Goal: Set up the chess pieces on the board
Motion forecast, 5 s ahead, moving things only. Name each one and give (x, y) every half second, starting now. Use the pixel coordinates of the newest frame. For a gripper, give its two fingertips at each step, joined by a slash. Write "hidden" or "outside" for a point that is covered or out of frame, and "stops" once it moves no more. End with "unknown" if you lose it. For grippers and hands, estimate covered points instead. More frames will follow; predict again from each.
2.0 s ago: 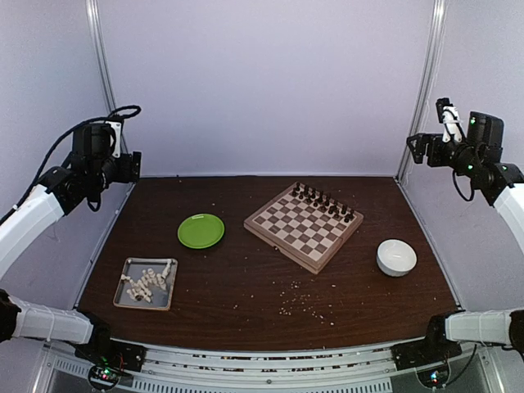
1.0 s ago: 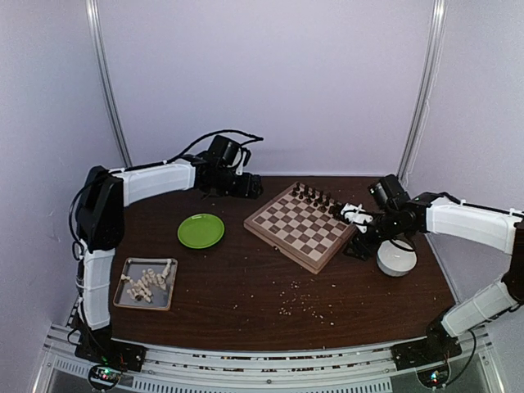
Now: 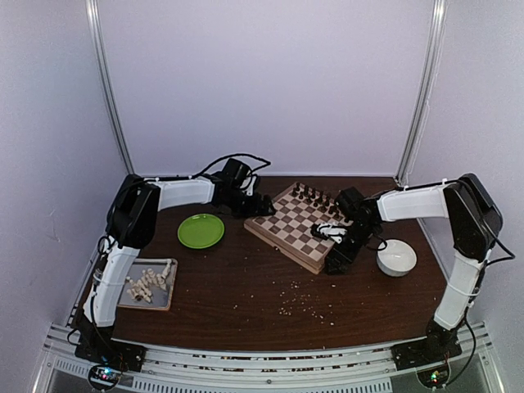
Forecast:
wooden chessboard: (304, 227) (300, 230) (298, 239) (302, 251) (301, 259) (299, 262) (296, 264) stops
robot's left gripper: (254, 216)/(275, 214) (248, 229)/(269, 229) (247, 251)/(268, 258) (251, 273)/(271, 286) (248, 287)/(266, 304) (245, 289)/(262, 306) (239, 284)/(257, 304) (146, 228)/(171, 229) (100, 265)/(124, 261) (114, 267)/(127, 266) (126, 265)/(129, 265)
robot's right gripper: (327, 272)/(340, 252) (329, 275)/(340, 254) (338, 286)/(347, 264) (350, 297)/(357, 274) (353, 307)/(357, 282) (352, 311)/(355, 286) (350, 313)/(353, 288) (346, 300)/(351, 275) (341, 296)/(346, 273) stops

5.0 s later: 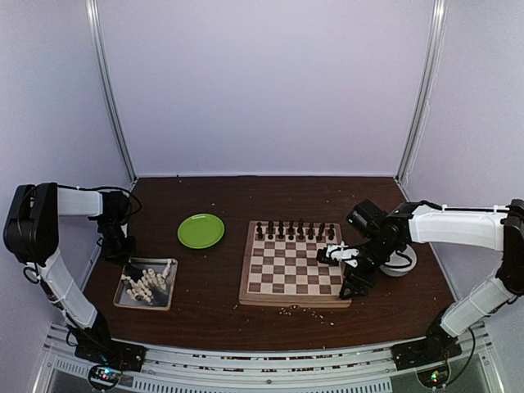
metal tray: (146, 283) (165, 279) (182, 269) (195, 277) stops
white chess king: (153, 277) (171, 271) (186, 262) (203, 270) stops
white chess bishop: (161, 282) (180, 274) (196, 265) (212, 275) stops
white chess queen: (166, 270) (183, 262) (198, 251) (217, 265) stops
robot's left gripper: (126, 265)/(129, 265) (142, 265)/(142, 265) (158, 254)/(158, 254) (170, 258)/(172, 258) (166, 257)/(177, 257) (168, 232)/(180, 233) (198, 249)/(208, 254) (201, 252)/(213, 259) (197, 263)/(206, 270) stops
robot's right gripper: (341, 297)/(345, 276) (342, 298)/(345, 278) (342, 298)/(346, 278) (343, 299)/(346, 278) (343, 299)/(346, 279) (334, 271)/(338, 251) (308, 246)/(314, 229) (330, 270)/(336, 253) stops

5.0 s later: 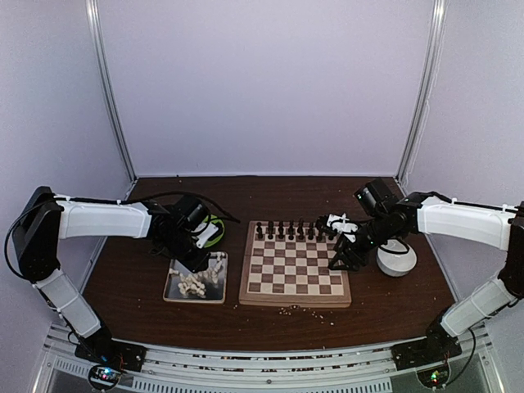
white chess king: (205, 270) (205, 270) (204, 271) (201, 272) (204, 258) (239, 247) (276, 255) (290, 265) (294, 275) (298, 281) (298, 286)
robot's left gripper: (200, 263)/(206, 268) (202, 265)/(205, 267) (204, 267)/(207, 269) (198, 266)/(201, 268) (198, 259)/(201, 261) (229, 237)/(232, 240) (277, 249)/(279, 252) (288, 255)/(289, 259) (294, 266)/(296, 271) (299, 274)/(300, 278) (299, 281)/(300, 285)
robot's right gripper: (330, 267)/(335, 250) (330, 268)/(335, 251) (329, 269)/(335, 252) (330, 270)/(335, 253) (330, 270)/(335, 253) (335, 261)/(342, 245) (348, 240)/(358, 225) (354, 238)/(365, 223) (355, 238)/(366, 223) (354, 239)/(366, 225) (354, 242)/(365, 228)

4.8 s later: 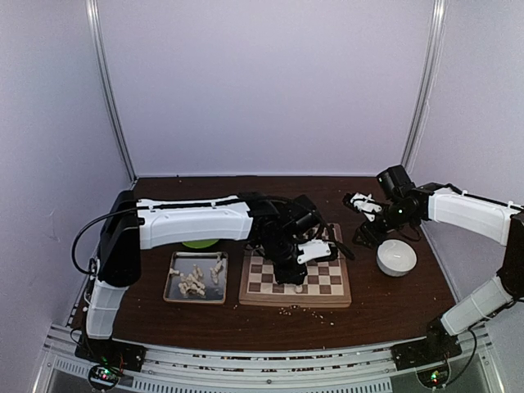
robot's left gripper: (299, 279)/(300, 283) (300, 280)/(301, 284) (301, 279)/(302, 283) (301, 277)/(303, 285) (302, 280)/(303, 284) (304, 278)/(305, 281) (302, 278)/(303, 282) (300, 278)/(301, 282) (300, 278)/(302, 284) (296, 259)/(301, 276) (201, 229)/(215, 239)
robot's right gripper: (354, 241)/(365, 227) (353, 242)/(364, 228) (352, 244)/(363, 230) (352, 245)/(362, 232) (351, 246)/(362, 232) (351, 246)/(361, 232) (351, 246)/(361, 233) stops

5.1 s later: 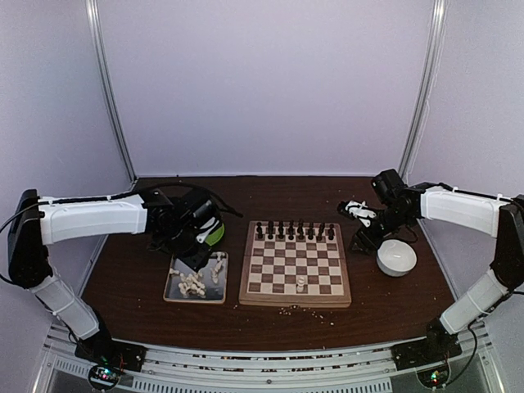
white chess bishop: (214, 275) (214, 275) (214, 275) (214, 276) (212, 277) (229, 264) (268, 275) (272, 279) (275, 282) (277, 285) (279, 285)
robot's left gripper: (191, 253)/(205, 263) (207, 266)/(218, 272) (213, 267)/(219, 270) (214, 269)/(218, 272) (212, 270)/(214, 271) (228, 256)/(230, 257) (271, 267)/(272, 268) (280, 269)/(281, 270) (278, 277)/(278, 278) (282, 279)/(283, 280) (281, 278)/(284, 282)

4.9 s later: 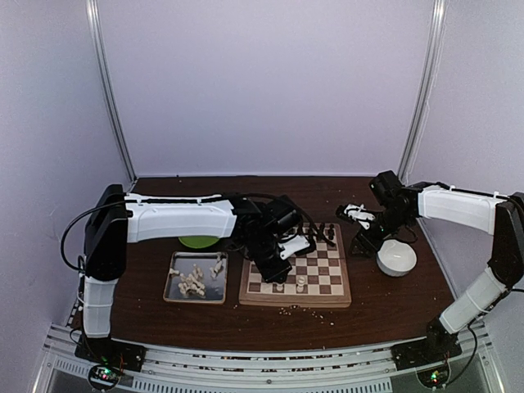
white chess queen: (218, 266) (218, 266) (218, 266) (218, 266) (218, 266) (218, 267) (218, 269) (219, 272) (219, 279) (219, 286) (224, 271)
robot's left gripper: (281, 278)/(283, 282) (280, 276)/(284, 284) (266, 249)/(274, 261) (193, 251)/(205, 259) (204, 263)/(215, 270) (208, 265)/(218, 272) (212, 264)/(219, 269) (211, 267)/(215, 270) (213, 276)/(216, 278) (217, 282)/(219, 284) (209, 264)/(211, 266)

